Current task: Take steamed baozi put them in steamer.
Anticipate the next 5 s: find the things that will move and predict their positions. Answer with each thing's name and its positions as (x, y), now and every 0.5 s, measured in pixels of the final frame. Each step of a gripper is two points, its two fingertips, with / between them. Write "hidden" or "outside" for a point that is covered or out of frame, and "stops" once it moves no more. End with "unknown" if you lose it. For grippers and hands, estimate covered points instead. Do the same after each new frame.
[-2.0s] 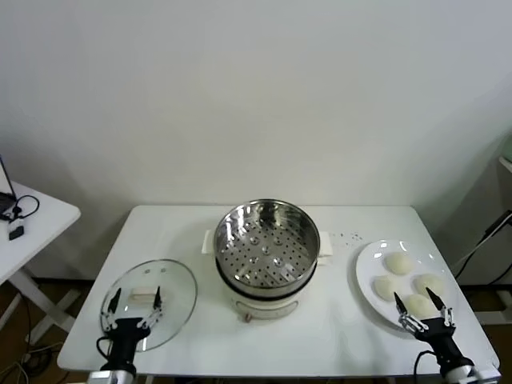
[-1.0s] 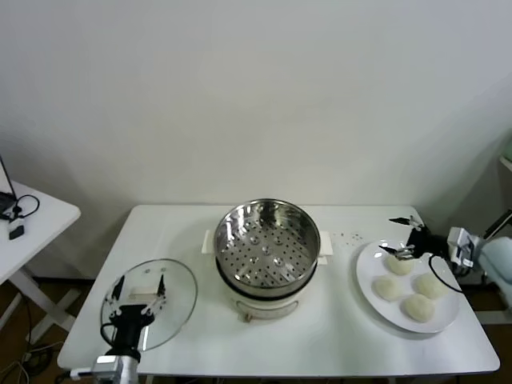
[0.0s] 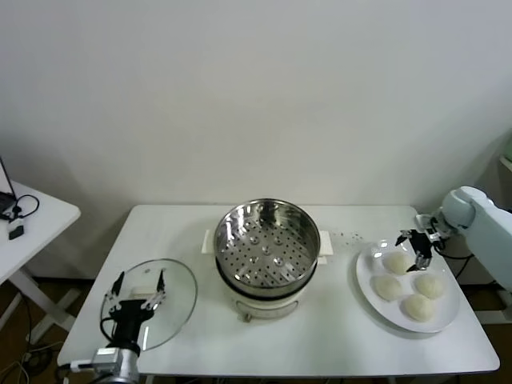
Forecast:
white baozi: (399, 263) (398, 263) (398, 263) (396, 257) (388, 226) (345, 188) (289, 206) (269, 227) (266, 233) stops
robot's left gripper: (122, 275)/(159, 273) (119, 277)/(156, 275) (116, 278)/(153, 276) (114, 279)/(151, 276) (108, 281)/(146, 278) (108, 280)/(146, 277) (106, 282)/(144, 278) (105, 285)/(143, 282) (103, 285)/(142, 282) stops
robot's right gripper: (393, 248)/(404, 274) (391, 249)/(403, 275) (392, 252)/(404, 277) (392, 253)/(402, 273) (376, 215)/(391, 234) (315, 177)/(337, 190) (265, 209)/(290, 214) (255, 232)/(280, 233) (253, 235)/(277, 235) (251, 235)/(279, 235) (268, 216)/(299, 220)

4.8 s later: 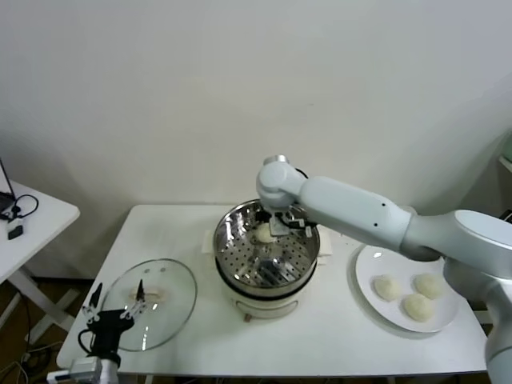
white baozi: (388, 287) (388, 287) (388, 287) (388, 287) (388, 287) (388, 287) (386, 286) (385, 274) (367, 230) (313, 203) (272, 224)
robot's left gripper: (100, 286)/(138, 282) (102, 285)/(140, 281) (109, 283)/(146, 279) (111, 282)/(148, 279) (102, 284)/(140, 280) (100, 284)/(138, 280) (100, 284)/(138, 279) (98, 283)/(136, 279) (102, 279)/(140, 277) (109, 277)/(146, 276) (109, 276)/(147, 276)
robot's right gripper: (258, 228)/(287, 228) (289, 201)/(318, 218) (360, 219)/(375, 250) (391, 259)/(402, 290) (382, 273)/(391, 302) (378, 275)/(387, 303) (379, 278)/(386, 302) (376, 265)/(382, 287) (360, 218)/(365, 240) (301, 193)/(306, 214) (250, 225)/(256, 246)

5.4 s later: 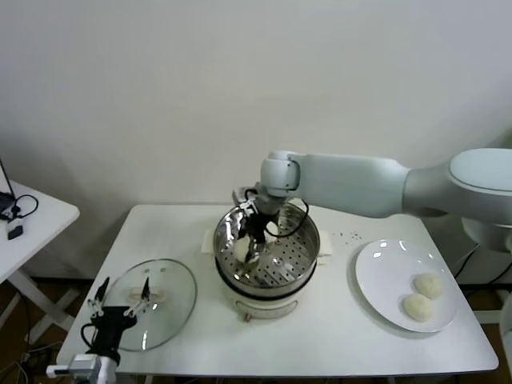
white baozi: (418, 307) (418, 307) (418, 307) (418, 307) (418, 307) (418, 307) (418, 307) (418, 307) (418, 307) (389, 278) (353, 242)
robot's right gripper: (238, 245)/(245, 266) (237, 248)/(244, 269) (236, 246)/(244, 273) (262, 226)/(275, 253) (341, 217)/(353, 247) (398, 257)/(412, 288) (412, 286)/(428, 318) (411, 293)/(426, 324) (409, 297)/(423, 323) (405, 290)/(418, 314) (366, 229)/(386, 248)

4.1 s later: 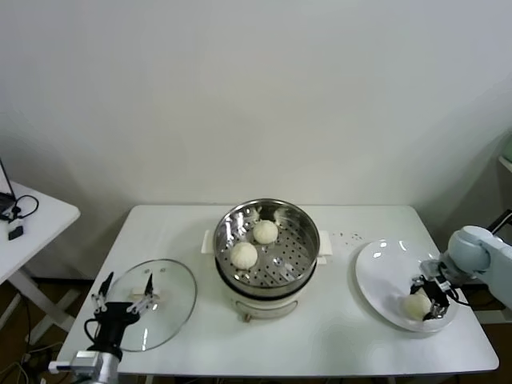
white baozi: (418, 306) (382, 270) (346, 234) (313, 211) (295, 240) (281, 265) (279, 271) stops
robot's left gripper: (110, 276)/(148, 276) (111, 275)/(149, 276) (114, 275)/(152, 277) (114, 280)/(152, 282) (118, 282)/(155, 284) (122, 284)/(158, 286) (125, 283)/(161, 285) (125, 284)/(161, 286) (125, 282)/(161, 284) (126, 275)/(162, 278) (127, 272)/(164, 274)
robot's right gripper: (409, 297)/(422, 322) (400, 283)/(413, 307) (355, 217)/(377, 233) (288, 215)/(315, 217) (264, 253)/(290, 248) (266, 271)/(291, 264) (265, 279)/(290, 271) (262, 281)/(291, 272) (258, 267)/(290, 259) (283, 224)/(316, 235) (360, 207)/(377, 236)

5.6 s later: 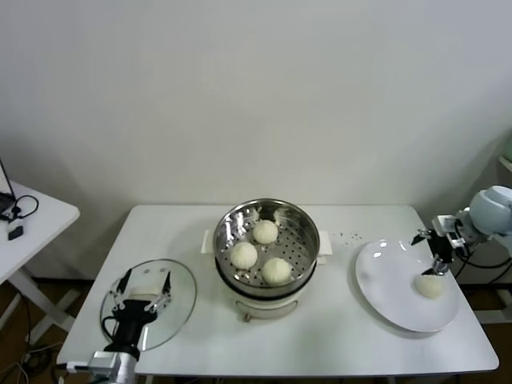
white baozi: (429, 286) (429, 286) (429, 286) (429, 286) (428, 279) (407, 255) (366, 218) (324, 213) (296, 229) (293, 241) (294, 244)
robot's left gripper: (129, 272)/(166, 274) (126, 274)/(163, 275) (123, 277)/(161, 278) (123, 276)/(161, 277) (122, 277)/(160, 278) (123, 274)/(161, 275) (132, 270)/(169, 272) (143, 263)/(181, 266) (147, 264)/(184, 267) (154, 265)/(191, 269) (158, 264)/(195, 269)
robot's right gripper: (411, 246)/(420, 276) (427, 264)/(435, 293) (426, 271)/(434, 299) (424, 274)/(431, 302) (426, 274)/(431, 296) (406, 248)/(409, 269) (364, 212)/(369, 234) (323, 206)/(329, 228) (293, 222)/(300, 243) (290, 235)/(297, 255) (291, 238)/(298, 258)

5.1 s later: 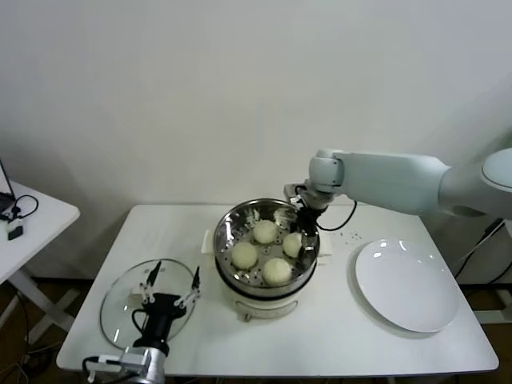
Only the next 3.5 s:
robot's left gripper: (158, 264)/(195, 269) (159, 265)/(195, 270) (160, 263)/(196, 268) (148, 256)/(185, 259) (143, 254)/(180, 257) (137, 256)/(175, 257) (130, 259)/(167, 258) (124, 261)/(161, 260)
robot's right gripper: (291, 237)/(298, 258) (285, 230)/(293, 256) (284, 220)/(291, 248) (298, 197)/(299, 227) (318, 179)/(306, 207) (342, 185)/(316, 205) (363, 239)/(333, 248) (373, 264)/(341, 269)

